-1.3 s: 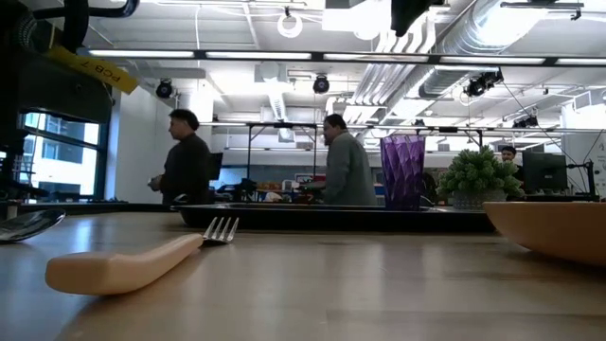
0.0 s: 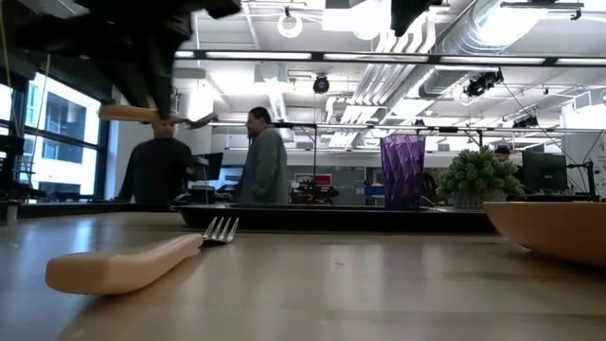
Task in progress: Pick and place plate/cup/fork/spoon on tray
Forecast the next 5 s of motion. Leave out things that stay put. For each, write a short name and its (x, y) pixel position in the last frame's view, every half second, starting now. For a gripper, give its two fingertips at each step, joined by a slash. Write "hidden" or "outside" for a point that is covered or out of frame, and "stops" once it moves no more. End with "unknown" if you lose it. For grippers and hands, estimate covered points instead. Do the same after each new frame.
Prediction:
metal spoon with peach handle: (156, 117) (185, 131) (214, 145) (236, 160) (231, 181) (227, 201) (225, 209) stops
robot's left gripper: (157, 122)/(166, 120) (210, 138)/(216, 138) (233, 149)/(238, 148) (239, 165)/(245, 164) (234, 196)/(240, 196) (221, 213)/(226, 213) (222, 214)/(228, 214) (218, 214)/(232, 214) (225, 195)/(238, 194) (232, 146)/(247, 141) (210, 127)/(229, 121)
robot's right gripper: (394, 31)/(399, 37) (391, 26)/(396, 32) (396, 24)/(403, 30) (401, 37)/(407, 41) (407, 44)/(412, 47) stops

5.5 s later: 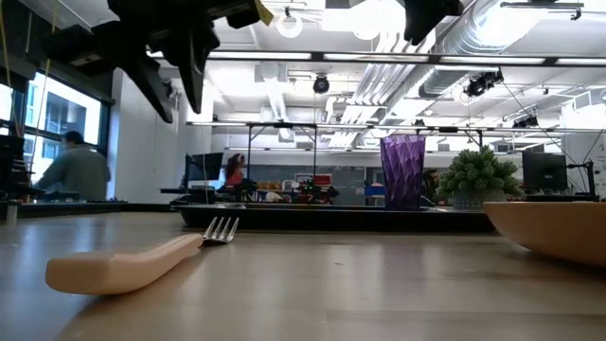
metal fork with peach handle: (142, 258) (142, 258) (142, 258) (142, 258) (142, 258) (142, 258) (142, 258) (142, 258) (141, 257) (137, 255) (128, 252)
robot's left gripper: (175, 123)/(197, 115) (206, 145)/(247, 125) (185, 169)/(234, 148) (142, 193)/(200, 172) (137, 207)/(194, 187) (154, 221)/(208, 203) (154, 248)/(209, 231) (145, 265)/(199, 252) (162, 273)/(196, 266) (166, 270)/(185, 267) (163, 269)/(171, 269)

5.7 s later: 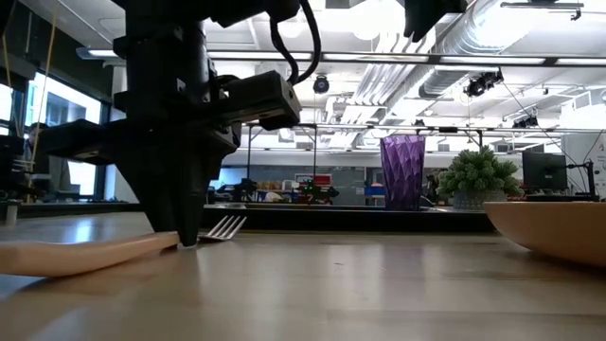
metal fork with peach handle: (116, 249) (144, 210) (172, 172) (214, 150) (245, 168) (248, 191) (251, 201) (252, 206) stops
robot's left gripper: (171, 262)/(176, 262) (192, 243)/(197, 243) (214, 190)/(219, 189) (243, 158)/(247, 157) (257, 169)/(260, 168) (254, 189)/(257, 188) (249, 205)/(253, 205) (252, 209)/(256, 208) stops
robot's right gripper: (407, 38)/(415, 43) (407, 38)/(414, 43) (408, 38)/(415, 43) (408, 39)/(415, 44) (410, 46)/(417, 50) (413, 54)/(420, 57) stops

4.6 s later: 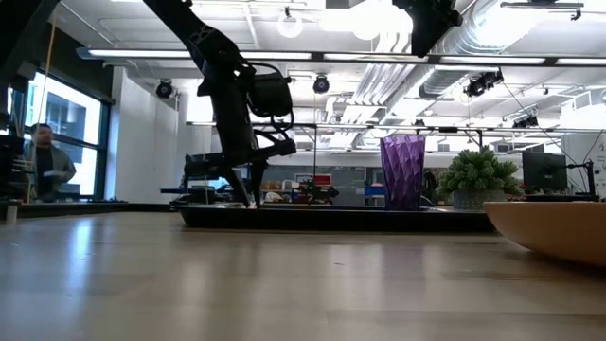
robot's left gripper: (251, 209)/(256, 208) (252, 209)/(257, 207) (252, 209)/(258, 207) (250, 210)/(260, 208) (250, 200)/(260, 198) (285, 185)/(293, 182) (277, 203)/(284, 200) (260, 209)/(268, 206) (263, 216)/(272, 214) (271, 211)/(279, 209) (232, 207)/(240, 207)

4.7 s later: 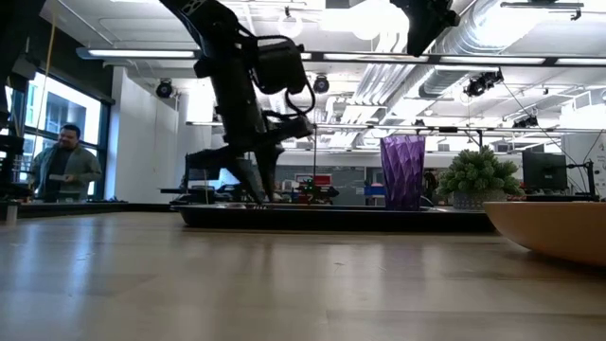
robot's left gripper: (261, 204)/(269, 202) (232, 207)/(240, 207) (232, 211)/(239, 211) (240, 210)/(248, 209) (236, 211)/(244, 210) (237, 211)/(245, 210) (230, 214)/(238, 214) (237, 215)/(245, 214) (235, 216)/(243, 215) (232, 216)/(240, 215) (229, 214)/(237, 213)

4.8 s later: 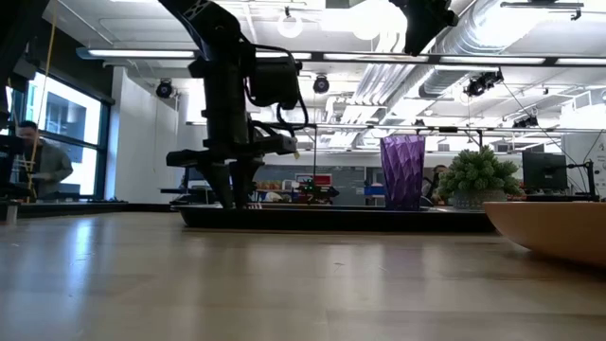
orange plate: (563, 232) (563, 232) (563, 232) (563, 232) (563, 232) (563, 232) (563, 232) (563, 232) (562, 231) (537, 216) (479, 179)
robot's left gripper: (229, 214)/(237, 214) (230, 212)/(238, 211) (243, 163)/(250, 161) (241, 72)/(245, 68) (223, 26)/(225, 21) (221, 26)/(223, 21) (232, 15)/(233, 10) stops
robot's right gripper: (407, 54)/(413, 57) (407, 54)/(413, 57) (406, 53)/(412, 57) (421, 46)/(428, 51) (498, 84)/(509, 88) (572, 116)/(581, 120) outside outside outside outside outside

